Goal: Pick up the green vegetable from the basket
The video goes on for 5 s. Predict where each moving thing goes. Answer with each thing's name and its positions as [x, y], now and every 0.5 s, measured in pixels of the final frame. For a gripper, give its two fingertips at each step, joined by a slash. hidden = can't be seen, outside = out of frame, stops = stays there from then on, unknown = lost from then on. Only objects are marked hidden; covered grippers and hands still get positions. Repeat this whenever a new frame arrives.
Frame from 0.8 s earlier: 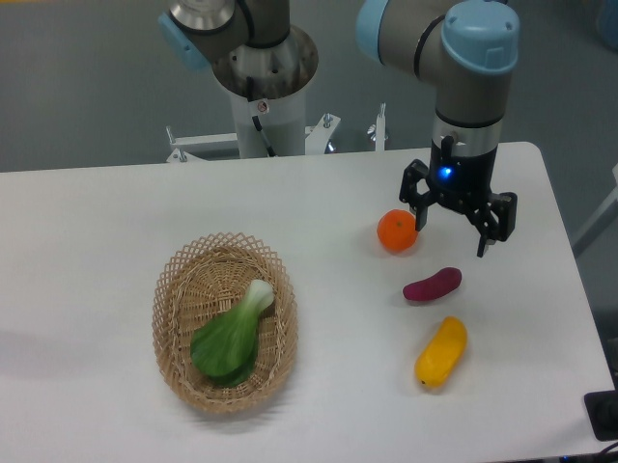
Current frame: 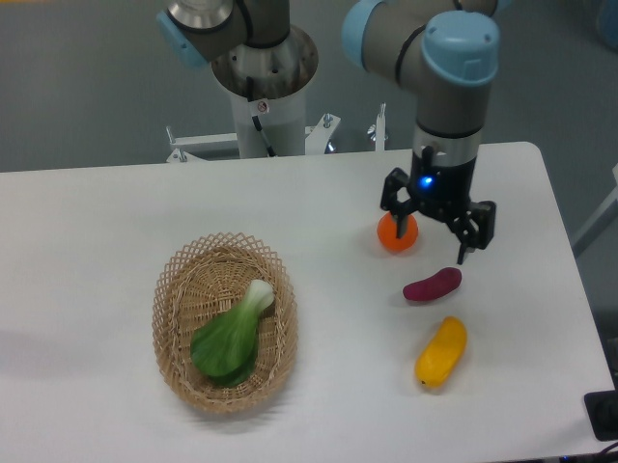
green bok choy: [231, 338] [231, 338] [231, 338] [231, 338] [231, 338] [231, 338] [235, 341] [245, 347] [310, 329] [380, 293] [401, 276]
gripper: [462, 257]/[407, 233] [399, 279]/[343, 258] [302, 296]/[254, 272] [269, 319]/[227, 293] [270, 318]/[229, 293] [266, 318]/[241, 302] [263, 316]/[245, 305] [270, 316]/[252, 306] [337, 305]/[316, 295] [423, 260]/[401, 249] [438, 246]/[416, 234]

